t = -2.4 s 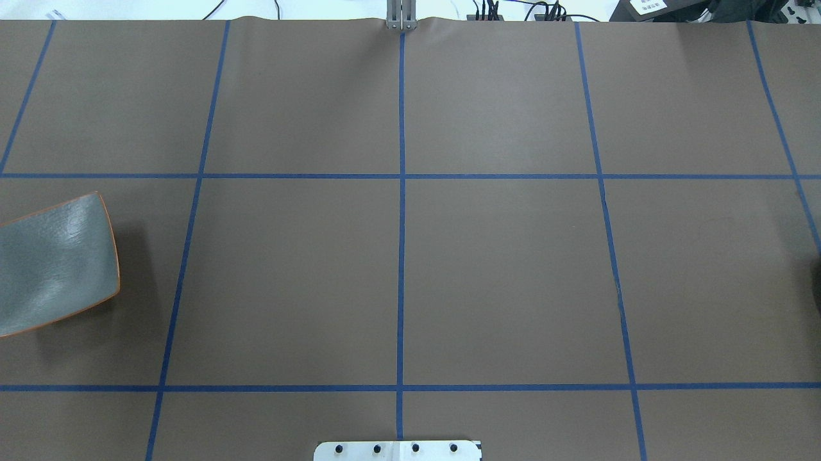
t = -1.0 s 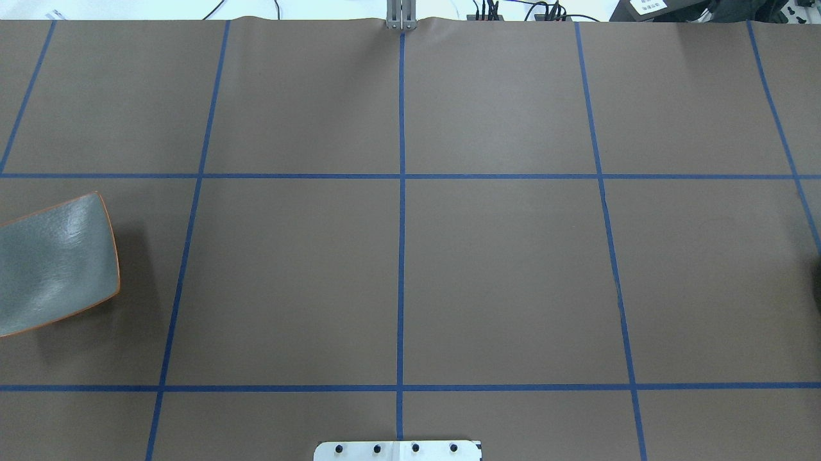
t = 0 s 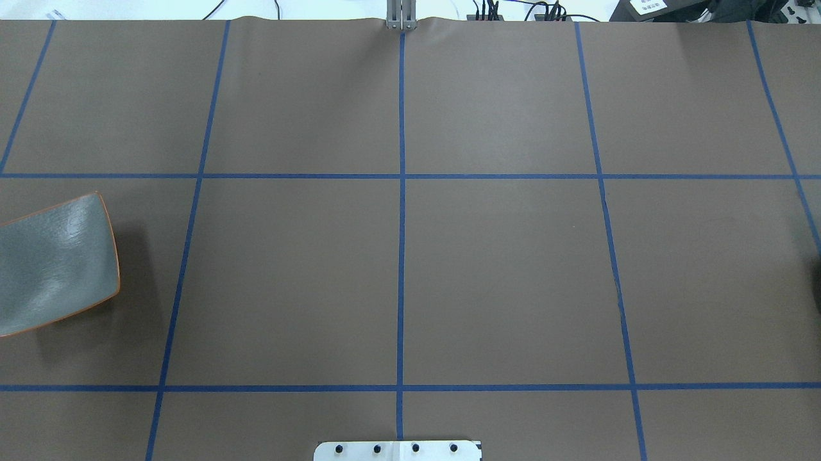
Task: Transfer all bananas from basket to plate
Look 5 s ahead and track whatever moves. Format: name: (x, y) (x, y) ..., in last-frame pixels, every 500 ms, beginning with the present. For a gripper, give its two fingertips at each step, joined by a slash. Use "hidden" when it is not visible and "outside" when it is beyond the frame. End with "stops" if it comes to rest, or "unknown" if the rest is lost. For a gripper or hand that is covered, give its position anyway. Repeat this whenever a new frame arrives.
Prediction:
yellow banana: hidden hidden hidden hidden hidden hidden hidden hidden (749, 72) (590, 104) (510, 129)
robot's left gripper: outside outside outside outside outside outside outside outside outside outside/(36, 56) (158, 92)/(192, 85)
robot's right gripper: outside outside outside outside outside outside outside outside (758, 104)/(777, 97) (582, 140)/(601, 136) (503, 167)/(523, 165)

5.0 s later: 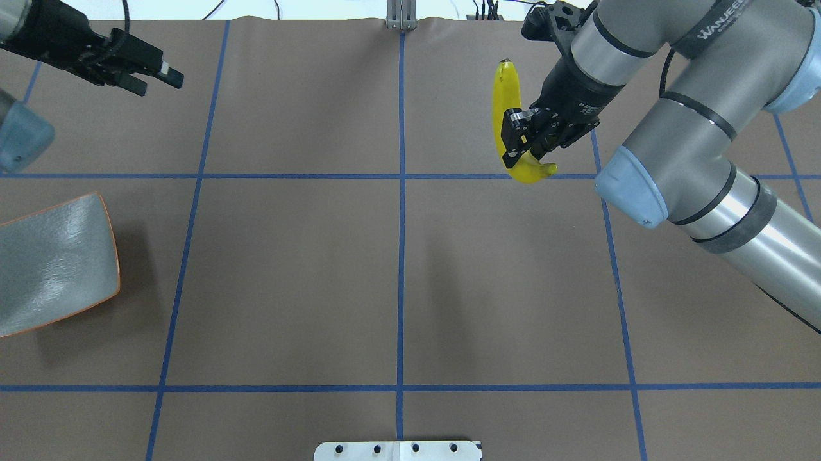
yellow banana: (514, 127) (469, 155) (449, 170) (434, 182) (432, 187) (431, 191) (432, 192) (432, 192) (435, 194) (440, 197) (436, 203)
robot's left gripper: (148, 90)/(182, 84) (267, 118)/(302, 98) (343, 144)/(378, 116) (385, 162)/(419, 130) (409, 181)/(443, 151) (415, 182)/(449, 152) (422, 191)/(454, 164) (426, 191)/(453, 169) (431, 189)/(446, 177) (433, 190)/(446, 178) (432, 197)/(444, 185)
robot's right gripper: (508, 165)/(528, 163) (460, 192)/(481, 191) (433, 215)/(454, 214) (426, 221)/(447, 220) (424, 227)/(445, 226) (424, 231)/(445, 230) (426, 232)/(447, 231) (427, 232)/(448, 231) (427, 231)/(450, 230) (415, 221)/(467, 225) (423, 199)/(478, 208)

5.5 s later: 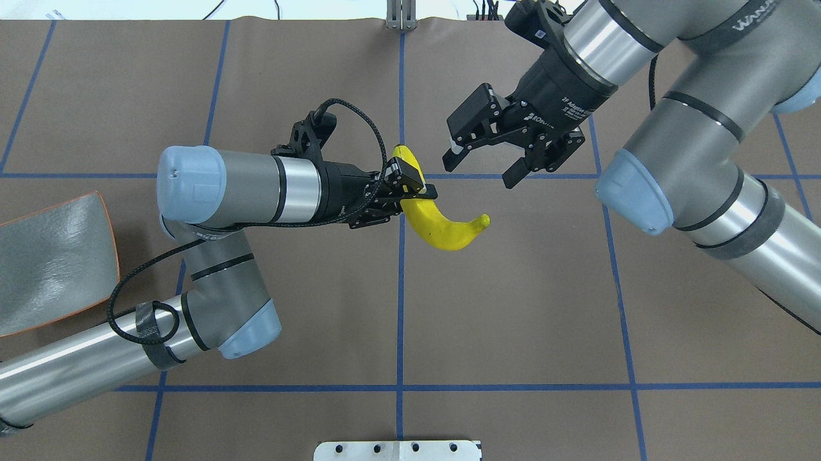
yellow banana: (431, 209) (300, 193) (170, 179) (83, 223) (54, 247) (47, 254) (46, 269) stops
robot's left gripper: (421, 203)/(434, 191) (328, 169)/(339, 158) (173, 179)/(183, 169) (83, 222)/(94, 214) (55, 242)/(68, 237) (47, 248)/(61, 244) (20, 240)/(48, 231) outside outside outside outside
robot's right gripper: (449, 170)/(504, 184) (520, 125)/(572, 143) (578, 116)/(629, 124) (621, 132)/(671, 132) (629, 141)/(678, 139) (628, 142)/(676, 140) (628, 142)/(676, 140) (643, 146)/(692, 143) (729, 160)/(778, 152) outside outside

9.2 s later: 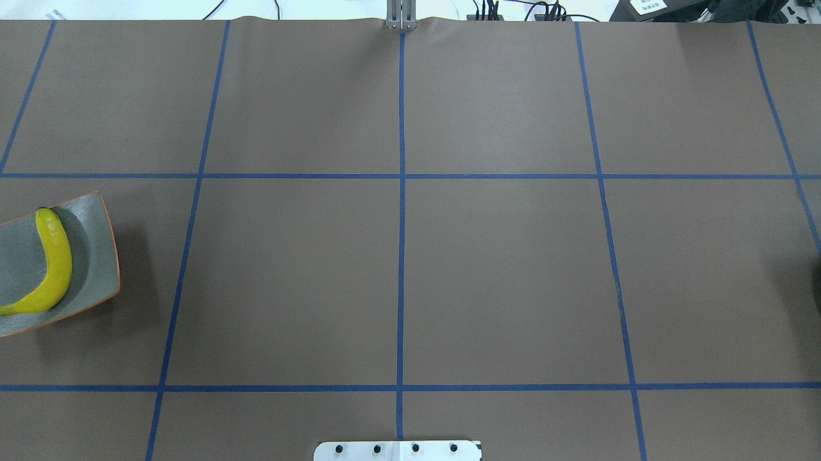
yellow banana: hidden hidden hidden hidden hidden (688, 54) (605, 94) (528, 150) (493, 177) (475, 193) (468, 209)
robot's left gripper: outside outside outside outside outside/(15, 96) (75, 92)/(114, 78) (220, 94)/(258, 71) (338, 137)/(370, 100) (409, 189)/(443, 151) (428, 203)/(464, 165) (430, 203)/(466, 166)
robot's right gripper: outside outside outside outside outside (752, 88)/(773, 84) (591, 131)/(610, 130) (518, 191)/(539, 190) (485, 219)/(506, 218) (469, 233)/(491, 231) (461, 250)/(483, 248)

